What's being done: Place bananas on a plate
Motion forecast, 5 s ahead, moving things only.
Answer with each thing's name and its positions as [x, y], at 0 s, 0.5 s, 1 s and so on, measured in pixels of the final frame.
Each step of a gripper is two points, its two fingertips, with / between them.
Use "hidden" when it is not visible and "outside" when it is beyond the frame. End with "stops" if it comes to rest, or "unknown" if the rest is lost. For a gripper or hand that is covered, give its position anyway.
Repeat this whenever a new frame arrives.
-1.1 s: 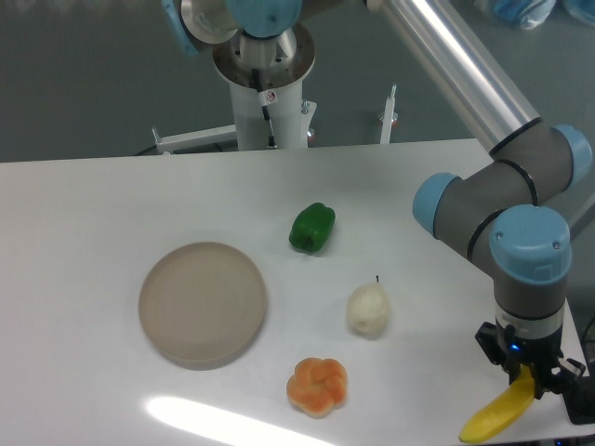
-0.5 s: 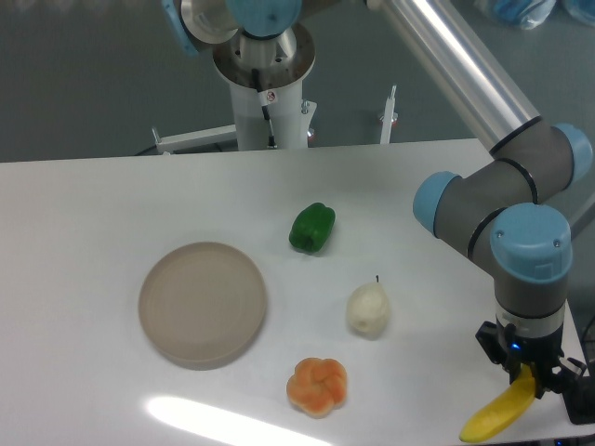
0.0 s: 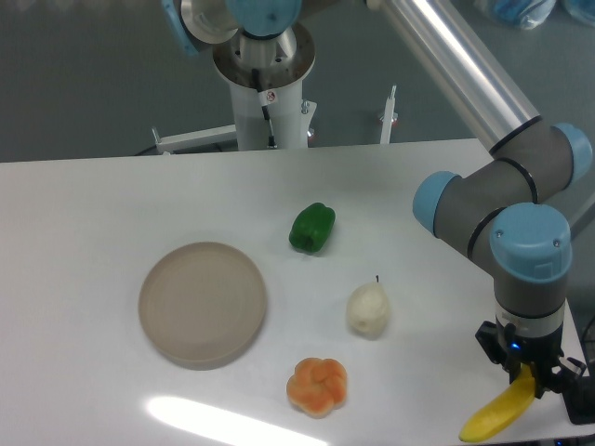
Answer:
yellow banana: [509, 399] [489, 384] [416, 365] [304, 344] [222, 312] [211, 304] stops
gripper: [539, 394]/[523, 386] [519, 380]/[503, 372] [444, 358]/[428, 351] [329, 333]/[313, 329] [237, 297]/[224, 292] [233, 298]/[222, 294] [234, 303]/[223, 298] [234, 305]/[223, 300] [239, 307]/[217, 297] [253, 311]/[210, 292] [366, 296]/[316, 279]

